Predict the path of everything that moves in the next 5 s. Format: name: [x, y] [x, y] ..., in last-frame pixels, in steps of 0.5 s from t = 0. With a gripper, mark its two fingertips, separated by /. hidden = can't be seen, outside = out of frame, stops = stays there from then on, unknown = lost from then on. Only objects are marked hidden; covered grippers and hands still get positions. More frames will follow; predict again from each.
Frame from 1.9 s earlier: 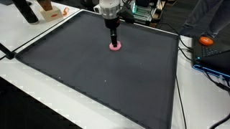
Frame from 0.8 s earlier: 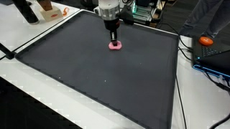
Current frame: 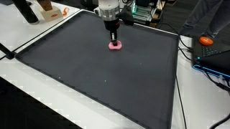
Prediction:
gripper: [115, 45]/[115, 46] [115, 43]/[116, 48] [114, 37]/[113, 46] [110, 33]/[106, 41] [108, 31]/[103, 38] [107, 31]/[102, 38] [107, 32]/[102, 39] [106, 35]/[102, 42] [104, 37]/[105, 45] [103, 41]/[110, 48] [108, 44]/[120, 50]

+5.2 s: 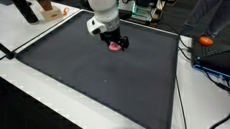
gripper: [109, 46]/[123, 50] [114, 48]/[128, 49] [119, 48]/[132, 46] [121, 47]/[131, 42] [124, 44]/[132, 38] [126, 43]/[133, 36] [127, 42]/[133, 35] [127, 43]/[133, 36] [126, 44]/[133, 38] [121, 46]/[131, 40] [116, 48]/[129, 45]

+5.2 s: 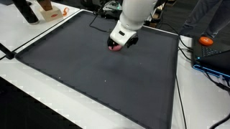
gripper: [112, 48]/[126, 47] [104, 48]/[119, 50] [98, 45]/[110, 51] [97, 41]/[104, 49] [101, 34]/[103, 43] [105, 33]/[102, 42] [106, 34]/[102, 42] [108, 32]/[104, 40] [112, 25]/[110, 33] [116, 21]/[116, 30] [116, 20]/[117, 30]

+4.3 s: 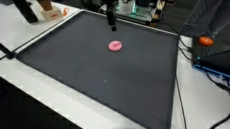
gripper: [114, 22]/[114, 31] [116, 20]/[117, 30] [118, 24]/[118, 34] [121, 35]/[118, 44] [119, 40]/[114, 49] [118, 44]/[114, 49] [116, 46]/[115, 47] [116, 47]/[115, 47] [116, 46]/[115, 47] [117, 44]/[114, 49] [118, 39]/[113, 48]

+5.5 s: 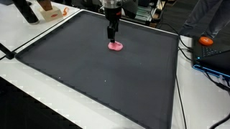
gripper: [116, 32]/[113, 42] [110, 24]/[113, 34] [112, 20]/[121, 30] [117, 27]/[131, 34] [122, 35]/[137, 39] [124, 41]/[138, 41] [124, 43]/[136, 40] [125, 45]/[136, 40] [125, 45]/[135, 40] [123, 46]/[134, 41] [117, 45]/[131, 43]

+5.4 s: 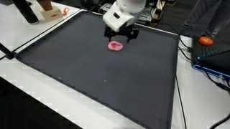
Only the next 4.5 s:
gripper: [110, 41]/[126, 42] [103, 34]/[118, 39] [101, 33]/[112, 41] [103, 35]/[108, 44] [105, 35]/[105, 44] [107, 36]/[102, 45] [109, 36]/[103, 44] [110, 36]/[103, 44] [110, 36]/[104, 44] [111, 34]/[105, 43]

